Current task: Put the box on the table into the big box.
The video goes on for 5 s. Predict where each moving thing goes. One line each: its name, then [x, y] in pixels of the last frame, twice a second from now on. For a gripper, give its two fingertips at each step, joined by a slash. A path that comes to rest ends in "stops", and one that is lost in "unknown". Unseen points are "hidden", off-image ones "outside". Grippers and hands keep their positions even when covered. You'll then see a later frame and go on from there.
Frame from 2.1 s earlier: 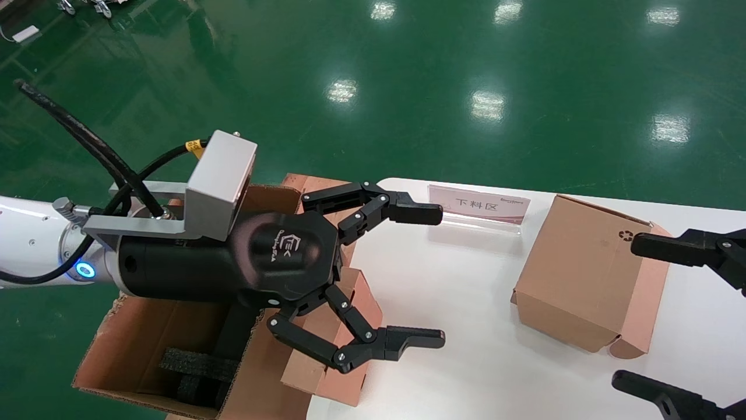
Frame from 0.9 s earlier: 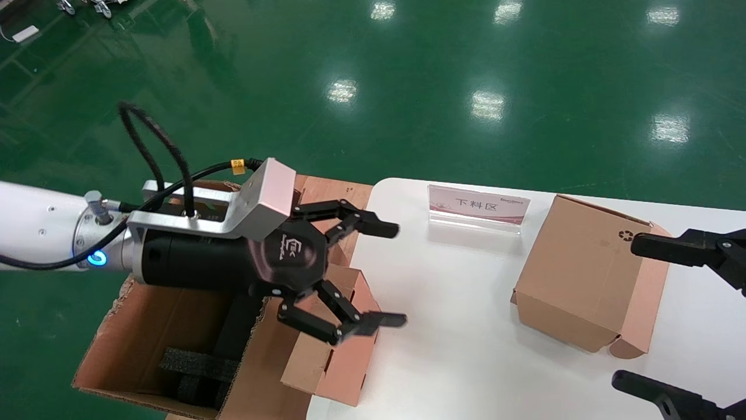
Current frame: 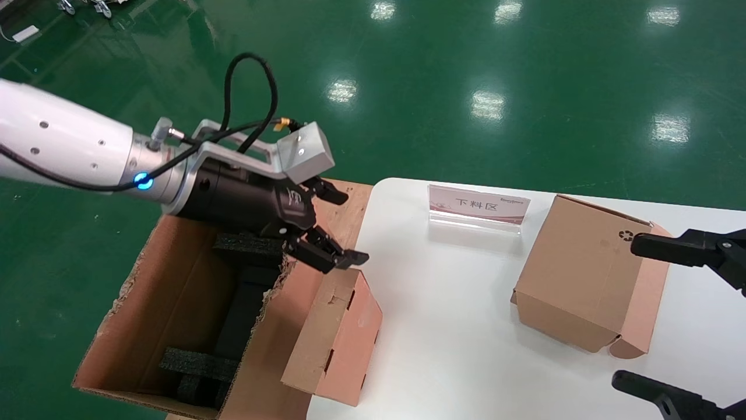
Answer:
robot's left gripper: [365, 266]/[355, 214] [366, 263]/[353, 212] [348, 270]/[334, 221] [326, 282]/[309, 233] [321, 300]/[300, 252] [334, 309]/[311, 261] [346, 314]/[322, 267] [347, 320]/[322, 273] [347, 330]/[322, 283] [351, 335]/[326, 288] [351, 335]/[328, 290]

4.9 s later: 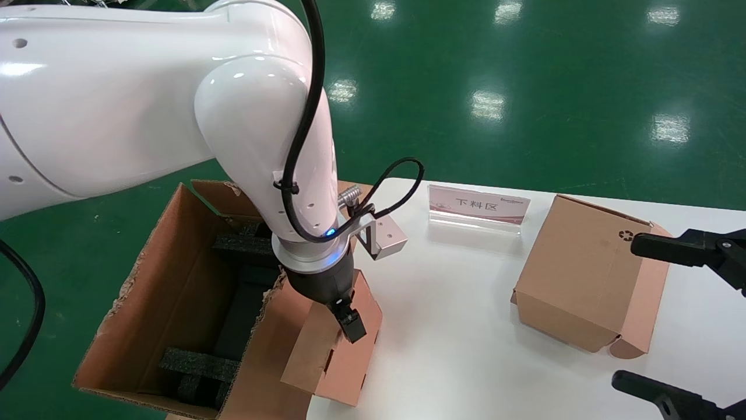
small narrow cardboard box: [333, 336] [330, 324] [327, 313] [343, 259] [339, 103] [276, 48] [183, 87] [138, 161] [150, 227] [166, 277] [187, 295]
robot's left gripper: [351, 335]/[327, 289] [350, 332]/[331, 295] [347, 320]/[336, 301] [362, 258]/[355, 248] [364, 108]/[355, 101] [279, 11]/[268, 4] [180, 76]/[169, 70] [133, 144]/[121, 140] [159, 203]/[147, 200] [175, 250]/[164, 248] [199, 269]/[190, 267]
robot's right gripper: [710, 405]/[717, 270] [710, 405]/[717, 270] [698, 389]/[705, 277] [680, 354]/[685, 296] [675, 329]/[677, 314] [675, 325]/[676, 319] [675, 327]/[676, 316] [678, 349]/[683, 299] [693, 381]/[700, 280] [708, 403]/[715, 271] [710, 405]/[717, 270]

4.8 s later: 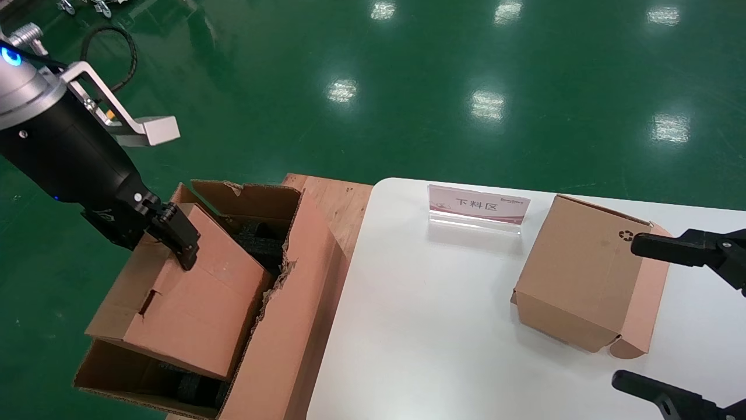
small narrow cardboard box: [181, 293] [196, 299] [198, 294] [198, 287] [187, 271] [175, 272] [165, 275] [162, 286] [166, 294] [168, 298] [170, 301]
robot's left gripper: [190, 263]/[179, 261] [209, 274]/[200, 272] [212, 273]/[203, 271] [205, 266]/[197, 264] [194, 253]/[185, 251] [183, 255]/[175, 253] [168, 258]/[159, 257] [166, 269]/[157, 267] [171, 276]/[164, 275] [174, 282]/[167, 281] [175, 288]/[169, 286]

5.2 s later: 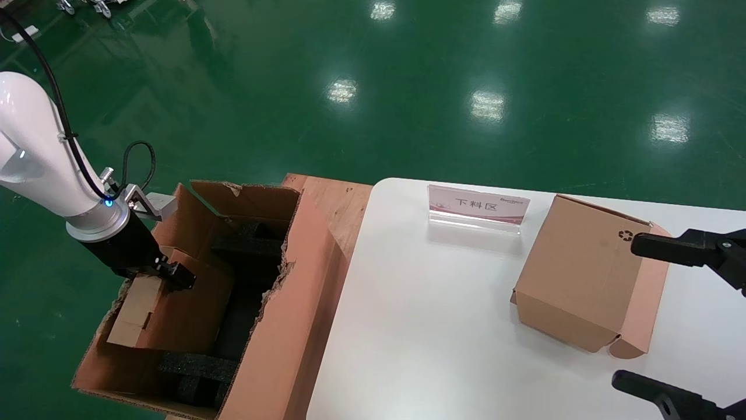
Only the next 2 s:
small narrow cardboard box: [170, 303] [172, 305] [177, 306] [212, 318] [212, 318]
robot's left gripper: [176, 290]/[170, 288] [176, 291]/[170, 289] [178, 291]/[168, 289] [183, 293]/[161, 286] [199, 283]/[165, 273]

